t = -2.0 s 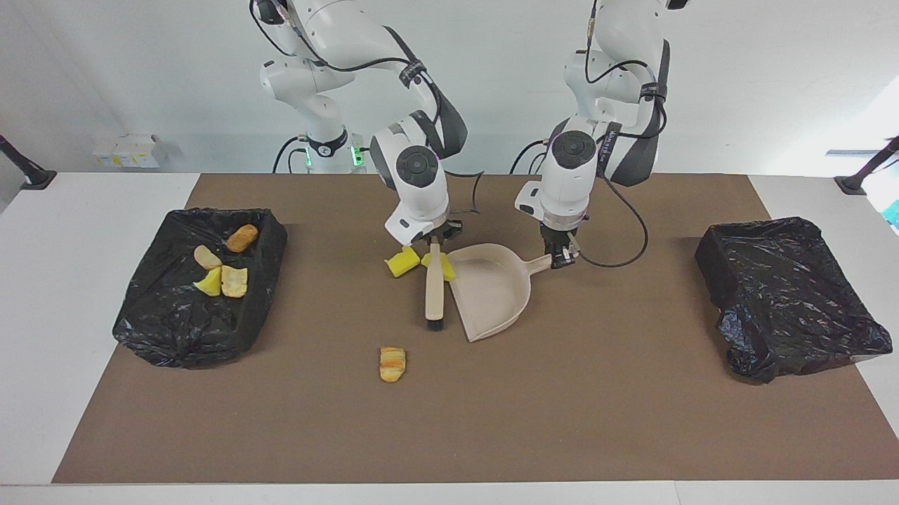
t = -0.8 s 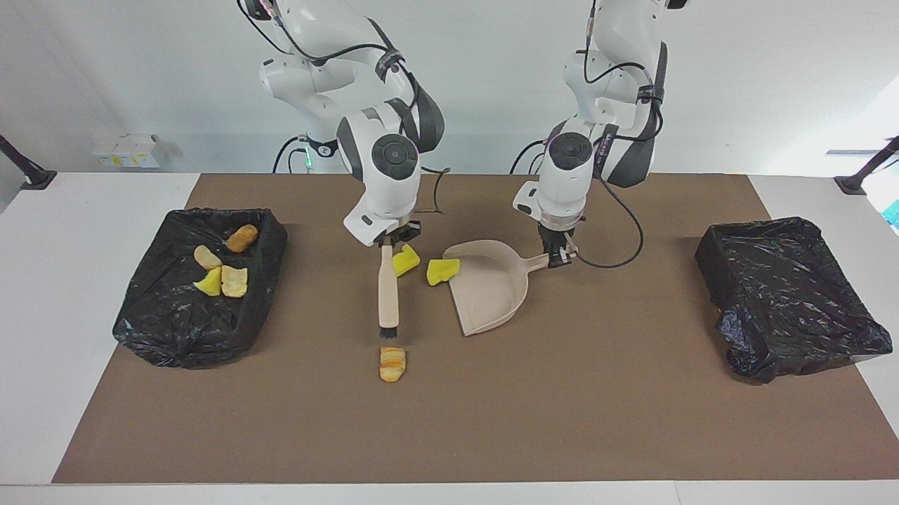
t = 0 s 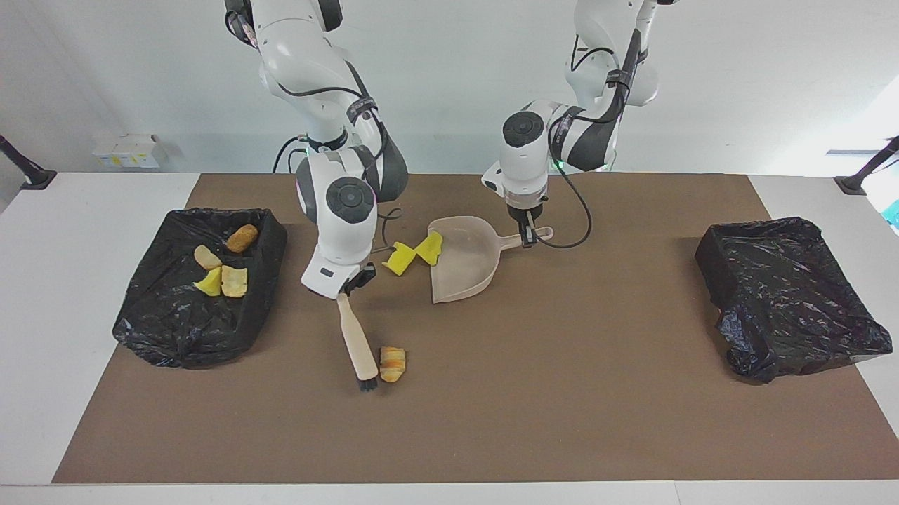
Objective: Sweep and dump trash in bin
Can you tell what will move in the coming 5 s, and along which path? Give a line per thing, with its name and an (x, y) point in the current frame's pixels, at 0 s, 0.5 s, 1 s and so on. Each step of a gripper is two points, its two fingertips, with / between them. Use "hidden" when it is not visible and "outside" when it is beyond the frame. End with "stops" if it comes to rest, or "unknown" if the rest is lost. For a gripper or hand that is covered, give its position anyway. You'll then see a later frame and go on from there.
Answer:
beige hand brush: (357, 341) (375, 365) (413, 337) (453, 283) (447, 242) (398, 224) (363, 233) (373, 237) (421, 234) (451, 228) (448, 220)
beige dustpan: (468, 257) (482, 257) (487, 258) (489, 257) (488, 253) (484, 249) (480, 247) stops
yellow sponge piece: (400, 258) (400, 258) hidden (400, 258) (400, 258) (395, 259) (384, 263) (399, 268) (443, 272) (470, 275) (478, 269)
yellow sponge piece: (430, 248) (444, 254) (450, 259) (457, 247) (469, 233) (465, 228) (463, 225) (462, 223) (466, 223) (473, 223) (473, 223)
bread piece: (392, 363) (392, 363) (422, 334) (463, 277) (488, 250) (486, 246) stops
robot's left gripper: (524, 237)/(527, 247) (534, 225)/(540, 234) (533, 216)/(541, 223) (534, 214)/(542, 222) (536, 212)/(543, 221) (536, 211)/(542, 220) (533, 215)/(538, 224) stops
robot's right gripper: (334, 297)/(345, 295) (343, 324)/(354, 319) (374, 304)/(383, 299) (419, 246)/(427, 241) (426, 197)/(435, 192) (379, 178)/(389, 176) (347, 197)/(357, 196) (357, 205)/(366, 204) (412, 200)/(421, 198) (448, 193)/(457, 191) (435, 181)/(445, 179)

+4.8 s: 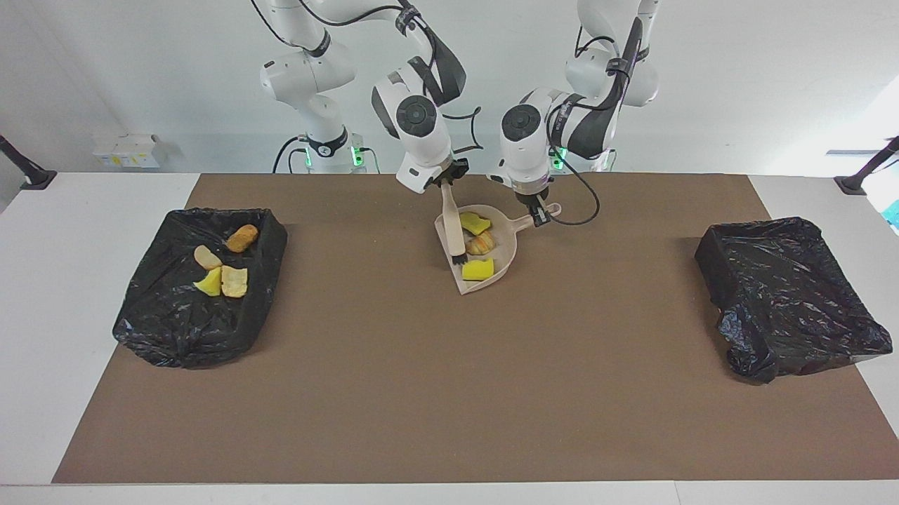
beige hand brush: (452, 222) (440, 217) (423, 217) (427, 220) (451, 222) (479, 228) stops
beige dustpan: (478, 245) (478, 245) (486, 245) (523, 254) (570, 266) (648, 281) (750, 290) (807, 277) (829, 266) (849, 257) (867, 254)
yellow sponge piece: (478, 269) (478, 269) (482, 269) (515, 279) (564, 291) (657, 308) (769, 317) (832, 298) (850, 286) (863, 277) (852, 286)
yellow sponge piece: (473, 223) (473, 223) (482, 222) (518, 229) (563, 240) (633, 255) (724, 263) (778, 250) (799, 241) (818, 234) (829, 239)
bread piece: (479, 244) (479, 244) (486, 244) (521, 253) (567, 265) (645, 280) (746, 287) (803, 272) (821, 263) (820, 263) (773, 283)
robot's left gripper: (533, 217)/(538, 226) (533, 217)/(538, 226) (543, 222)/(547, 231) (579, 236)/(583, 246) (638, 247)/(643, 258) (718, 251)/(727, 262) (817, 248)/(831, 259) (884, 217)/outside outside outside outside
robot's right gripper: (440, 184)/(450, 182) (426, 178)/(436, 176) (411, 178)/(422, 177) (413, 181)/(423, 180) (439, 187)/(449, 186) (472, 200)/(481, 200) (470, 202)/(486, 202) (457, 192)/(492, 192) (410, 195)/(451, 188) (346, 213)/(390, 199) (270, 221)/(320, 209)

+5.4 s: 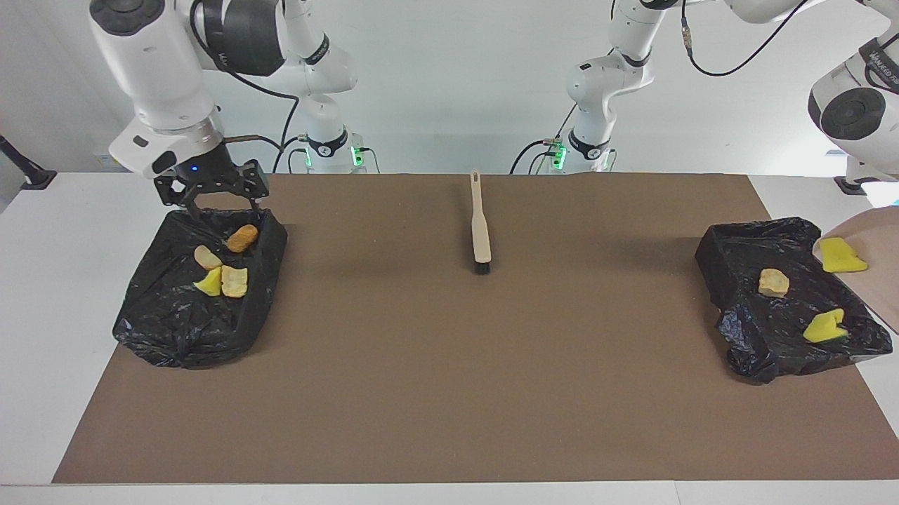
beige dustpan: (882, 264) (884, 251) (871, 260) (864, 272) (838, 276) (773, 297) (695, 314) (619, 328) (556, 333) (518, 350) (491, 359)
yellow sponge piece: (825, 325) (806, 324) (806, 324) (806, 324) (806, 324) hidden hidden (806, 324) stops
yellow sponge piece: (841, 255) (842, 245) (810, 269) (806, 278) hidden hidden hidden (806, 278) stops
robot's left gripper: outside outside outside outside outside (830, 234)/(847, 243) (724, 254)/(741, 260) (620, 253)/(636, 257) (544, 264)/(558, 265) (500, 282)/(514, 282) (476, 293)/(489, 293)
robot's right gripper: (197, 215)/(252, 210) (174, 208)/(230, 208) (197, 189)/(252, 192) (216, 191)/(267, 192) stops

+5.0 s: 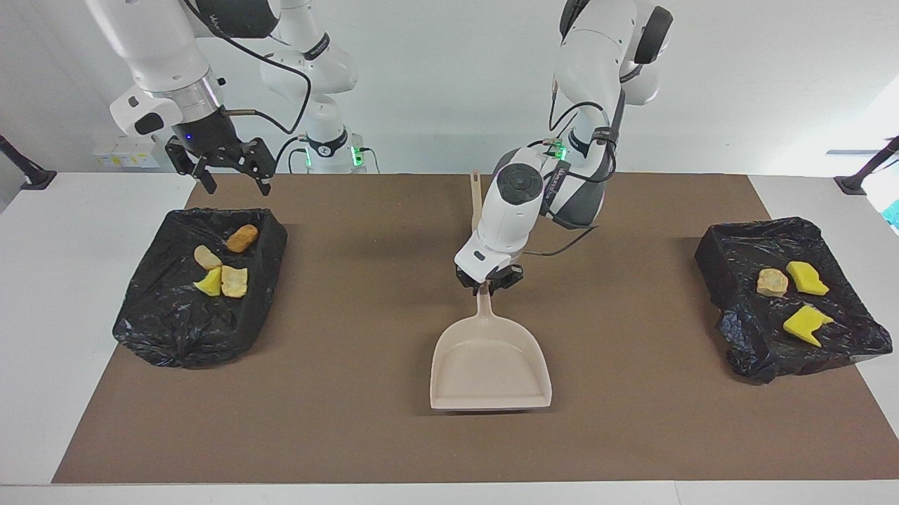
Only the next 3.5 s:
robot's left gripper: (476, 294)/(489, 295) (478, 302)/(491, 302) (483, 305)/(515, 304) (558, 289)/(601, 288) (632, 223)/(678, 225) (642, 184)/(689, 186) (651, 187)/(698, 188) (653, 191)/(700, 192)

